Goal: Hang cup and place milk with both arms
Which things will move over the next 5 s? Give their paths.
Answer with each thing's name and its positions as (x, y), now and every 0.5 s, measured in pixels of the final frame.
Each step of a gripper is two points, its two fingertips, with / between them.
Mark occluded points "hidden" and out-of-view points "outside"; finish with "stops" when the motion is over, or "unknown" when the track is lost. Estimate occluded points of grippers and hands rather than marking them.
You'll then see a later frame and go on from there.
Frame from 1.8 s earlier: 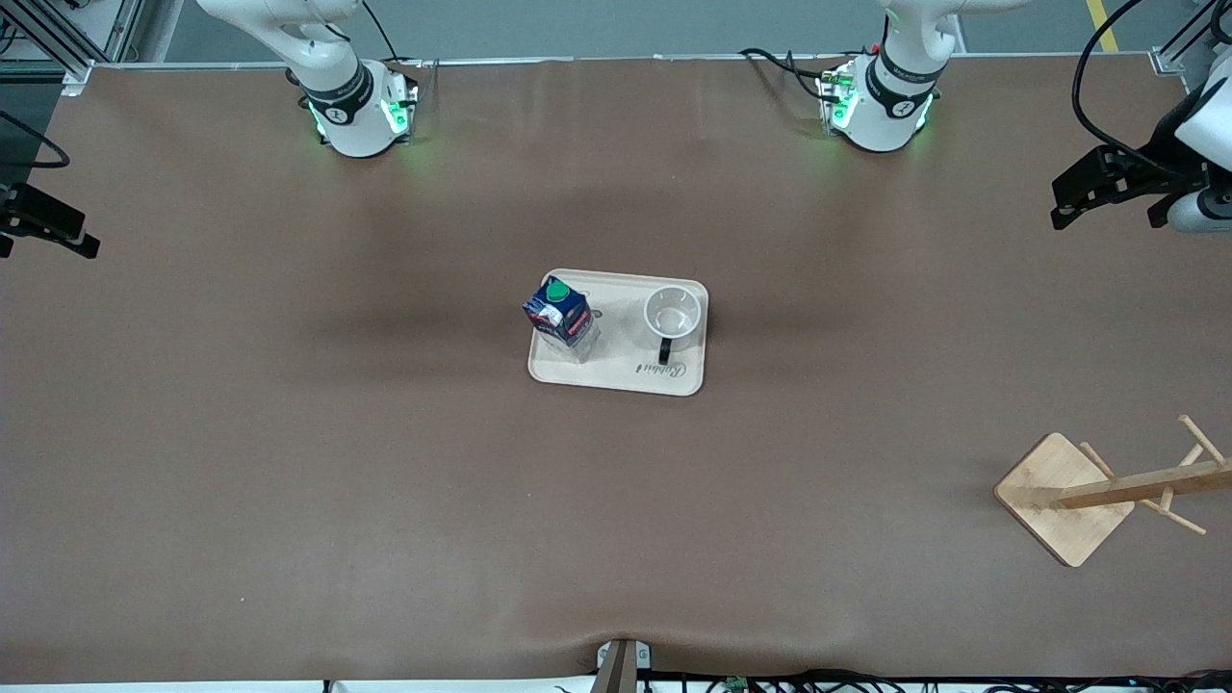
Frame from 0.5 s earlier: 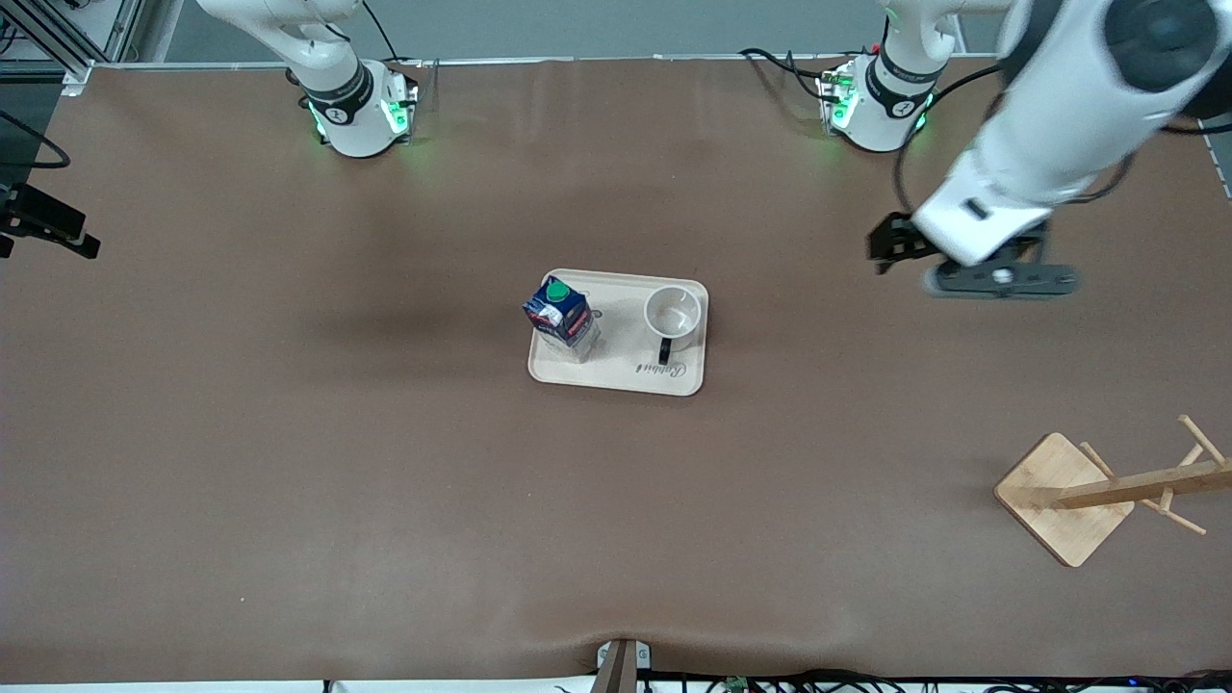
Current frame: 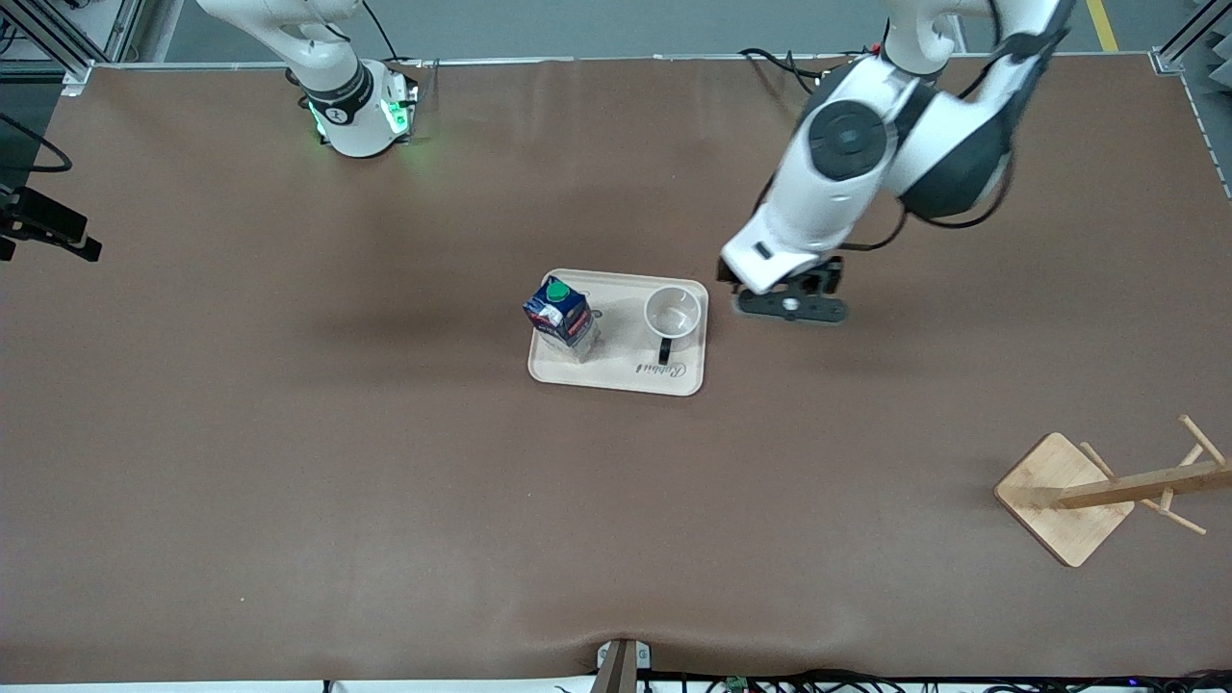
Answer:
white smiley cup: (672, 316) (672, 316) (672, 316) (671, 334) (670, 352) (747, 355) (882, 345) (1030, 339) (1098, 344) (1131, 353) (1159, 365)
blue milk carton: (562, 318) (562, 318) (562, 318) (562, 318) (562, 318) (562, 318) (562, 318) (562, 318) (564, 318) (566, 318) (532, 324)
robot's left gripper: (739, 280)/(802, 286) (676, 288)/(730, 297) (680, 314)/(716, 321) (682, 317)/(704, 321) (690, 335)/(694, 335) (759, 358)/(763, 359) (918, 345)/(923, 346) (1083, 342)/(1089, 344) (1154, 339)/(1159, 342) (1173, 363)/(1178, 366) (1206, 370)/(1211, 373)
robot's right gripper: (15, 253)/(96, 254) (24, 262)/(104, 263) (25, 271)/(105, 272) (30, 304)/(110, 304) (53, 324)/(132, 321) (188, 358)/(259, 347) (294, 332)/(355, 341) (433, 287)/(489, 309) (497, 281)/(549, 307) (531, 290)/(579, 316) (544, 291)/(574, 307)

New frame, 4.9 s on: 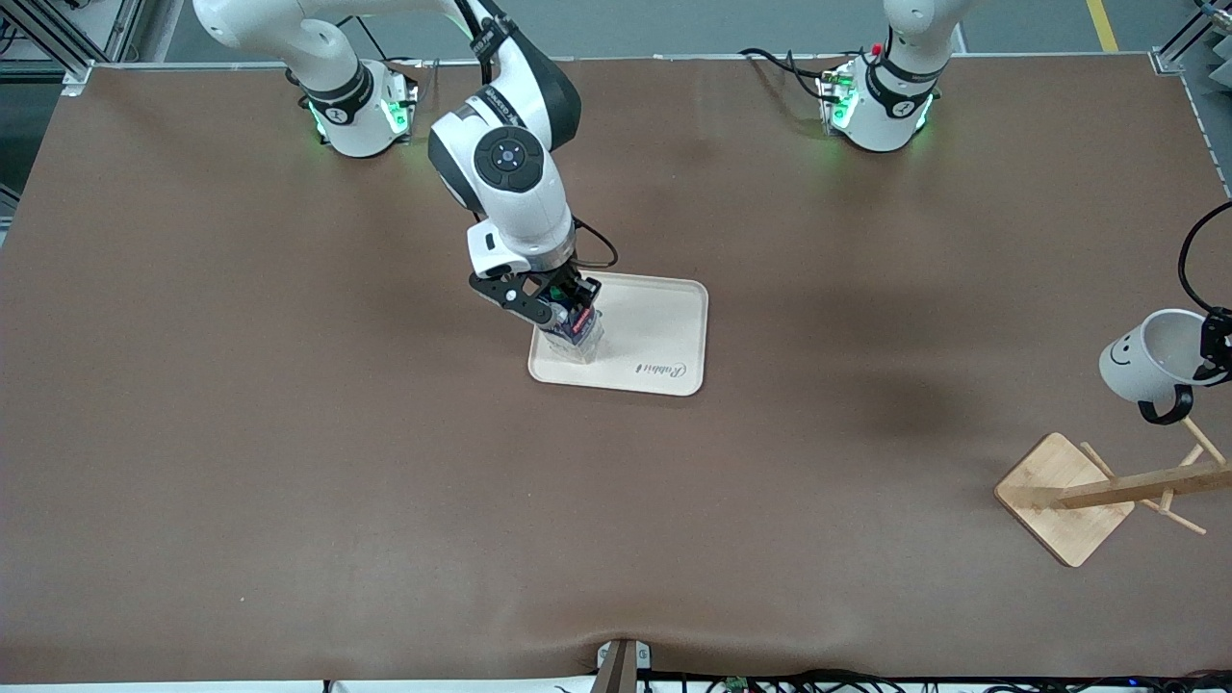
white smiley cup: (1155, 360) (1168, 377) (1182, 394) (1153, 443) stops
blue milk carton: (568, 318) (443, 339) (318, 361) (272, 365) (263, 357) (263, 353) stops
robot's left gripper: (1203, 367)/(1208, 370) (1219, 377)/(1224, 380) outside (1226, 411)/outside (1192, 372)/outside (1165, 317)/outside (1132, 312)/(1225, 303) (1110, 272)/(1203, 263) (1087, 210)/(1177, 201) (1078, 200)/(1167, 192) (1077, 201)/(1166, 193)
robot's right gripper: (548, 290)/(578, 305) (485, 301)/(518, 319) (276, 342)/(312, 347) (233, 347)/(268, 351) (215, 340)/(247, 342) (226, 334)/(257, 336) (192, 320)/(251, 323) (102, 310)/(175, 316) (39, 295)/(119, 303) (28, 276)/(107, 278) outside/(84, 266)

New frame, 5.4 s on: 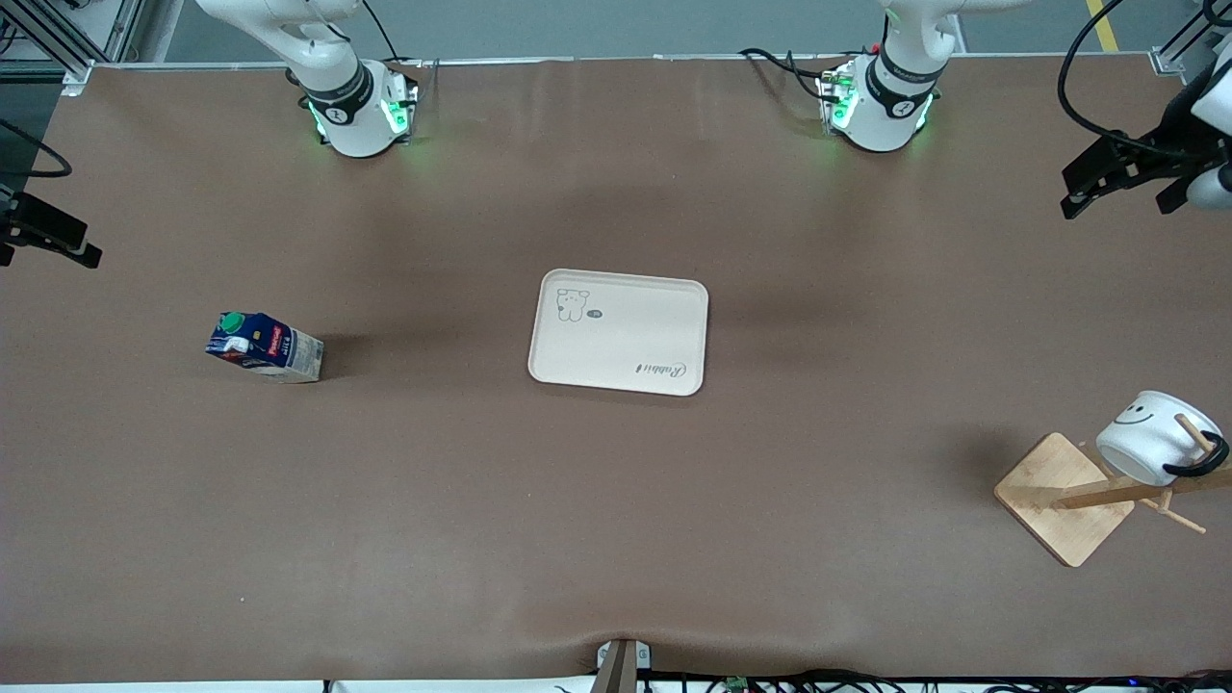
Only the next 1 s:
robot's right gripper: (13, 258)/(95, 260) outside/(83, 260) outside/(73, 260)

